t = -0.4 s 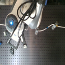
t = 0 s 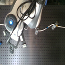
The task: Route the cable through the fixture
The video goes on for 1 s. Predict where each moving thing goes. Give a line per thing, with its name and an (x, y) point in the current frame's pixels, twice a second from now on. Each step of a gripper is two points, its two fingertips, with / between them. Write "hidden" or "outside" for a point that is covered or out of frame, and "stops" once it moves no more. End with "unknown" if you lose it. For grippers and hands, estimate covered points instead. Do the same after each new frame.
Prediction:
white cable with colored marks: (33, 26) (33, 25) (33, 23)
robot's right gripper: (22, 28)/(23, 27) (20, 26)/(20, 25) (21, 23)/(21, 22)

